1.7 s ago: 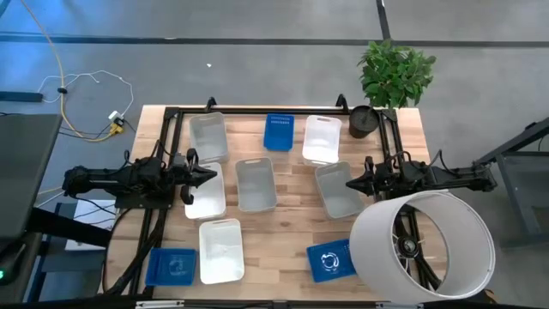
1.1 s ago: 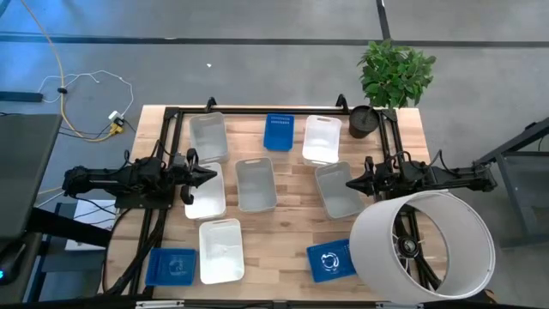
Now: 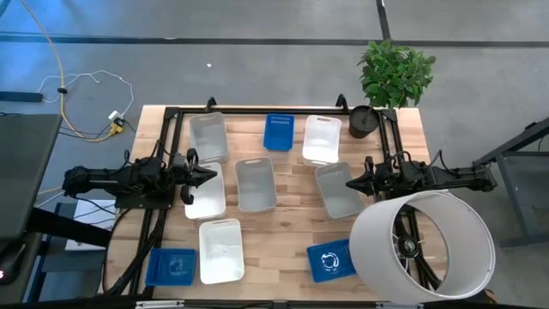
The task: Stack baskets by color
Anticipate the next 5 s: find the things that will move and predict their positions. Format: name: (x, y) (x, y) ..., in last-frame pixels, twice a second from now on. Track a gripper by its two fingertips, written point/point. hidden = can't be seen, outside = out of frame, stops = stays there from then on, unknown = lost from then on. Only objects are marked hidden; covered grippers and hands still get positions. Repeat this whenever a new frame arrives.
robot's left gripper: (217, 175)/(217, 175) (217, 175)/(217, 175) (217, 175)/(217, 175) (217, 174)/(217, 175) (217, 175)/(217, 175) (217, 175)/(217, 175) (217, 175)/(217, 175) (207, 158)/(207, 158) (211, 137)/(211, 142) (213, 129)/(214, 142) (214, 131)/(215, 144)
robot's right gripper: (346, 185)/(346, 185) (346, 185)/(346, 185) (346, 185)/(346, 185) (346, 181)/(346, 181) (374, 142)/(374, 142) (357, 143)/(357, 135) (338, 159)/(341, 144) (337, 159)/(340, 146) (337, 153)/(341, 140) stops

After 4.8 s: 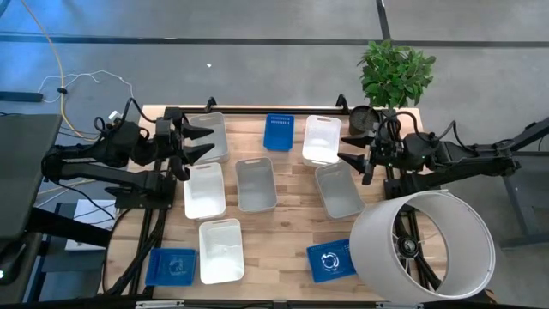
gray plastic basket: (340, 190) (340, 190) (340, 190) (340, 190) (340, 190) (340, 190) (344, 189) (329, 178) (311, 174) (276, 163) (273, 163)
robot's right gripper: (337, 153)/(341, 140) (326, 168)/(328, 155) (345, 189)/(353, 181) (351, 189)/(363, 186) (350, 185)/(362, 183) (351, 184)/(361, 182) (354, 186)/(356, 185) (339, 169)/(339, 169) (323, 167)/(323, 167) (279, 151)/(279, 151) (272, 147)/(272, 147)

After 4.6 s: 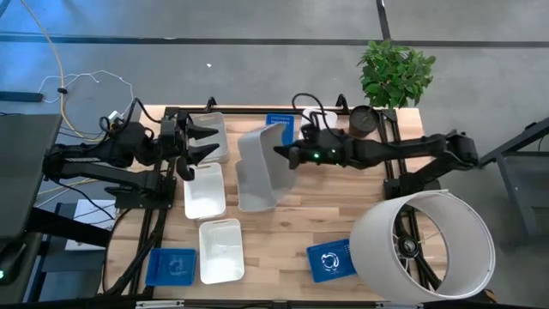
gray plastic basket: (269, 160) (274, 163) (280, 166) (279, 165) (274, 160) (257, 171) (258, 180) (259, 181) (260, 181) (262, 184) (264, 186)
robot's left gripper: (218, 132)/(219, 144) (214, 139)/(213, 153) (219, 140)/(219, 154) (219, 140)/(219, 153) (217, 134)/(219, 147) (216, 131)/(217, 144) (210, 123)/(212, 137) stops
robot's right gripper: (273, 148)/(273, 148) (274, 148)/(274, 148) (282, 147)/(282, 147) (283, 146)/(283, 146) (282, 146)/(282, 146) (268, 162)/(268, 162) (272, 178)/(272, 178) (271, 176)/(271, 176) (277, 171)/(277, 171) (278, 176)/(278, 176) (279, 178)/(279, 178)

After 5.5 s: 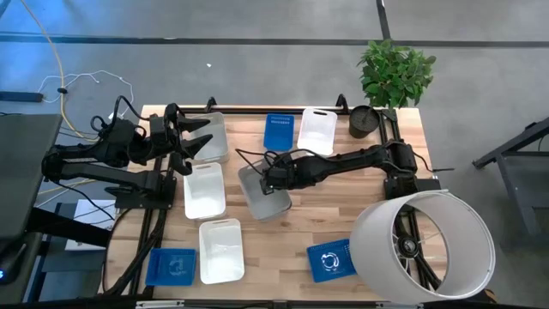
robot's left gripper: (210, 121)/(212, 134) (210, 121)/(212, 135) (212, 130)/(212, 144) (214, 132)/(214, 146) (217, 137)/(217, 151) (221, 135)/(223, 147) (224, 141)/(229, 150) (224, 147)/(230, 155) (221, 151)/(226, 158) (222, 153)/(223, 154) (224, 135)/(224, 135)
robot's right gripper: (279, 180)/(281, 179) (282, 175)/(294, 169) (306, 180)/(315, 171) (305, 167)/(309, 155) stops

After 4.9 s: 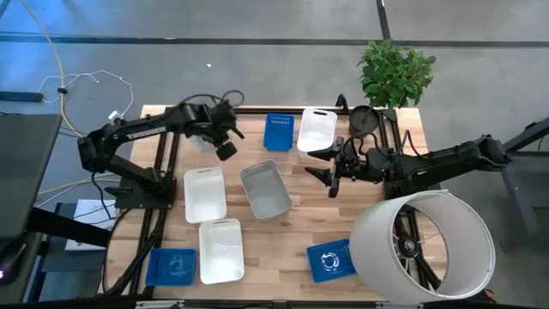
gray plastic basket: (266, 190) (266, 190) (266, 190) (266, 190) (265, 190) (253, 188) (247, 187) stops
gray plastic basket: (266, 191) (266, 191) (266, 191) (266, 191) (265, 191) (253, 190) (247, 189) stops
gray plastic basket: (207, 129) (221, 130) (256, 171) (267, 173) (259, 177) (250, 181) stops
robot's left gripper: (225, 137)/(225, 137) (235, 149)/(235, 149) (266, 194)/(266, 194) (277, 200)/(277, 200) (275, 204)/(275, 204) (266, 211)/(266, 211) (261, 205)/(261, 205) (256, 204)/(256, 204) (257, 205)/(257, 205) (258, 197)/(258, 207) (269, 162)/(270, 175)
robot's right gripper: (305, 167)/(307, 154) (307, 156)/(312, 144) (309, 149)/(316, 138) (312, 146)/(320, 135) (313, 146)/(321, 135) (313, 146)/(322, 135) (313, 146)/(322, 136) (313, 147)/(322, 137) (313, 147)/(322, 137) (313, 147)/(322, 137) (311, 152)/(319, 141)

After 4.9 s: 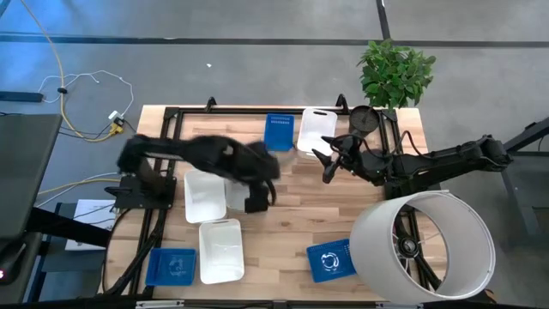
robot's left gripper: (271, 174)/(272, 188) (241, 140)/(243, 153) (215, 146)/(214, 157) (212, 144)/(211, 155) (212, 144)/(211, 154) (211, 143)/(211, 154) (211, 143)/(211, 154) (212, 145)/(211, 156) (212, 145)/(211, 157) (212, 149)/(212, 161) (210, 150)/(209, 162)
robot's right gripper: (312, 150)/(320, 139) (308, 159)/(313, 147) (307, 162)/(310, 150) stops

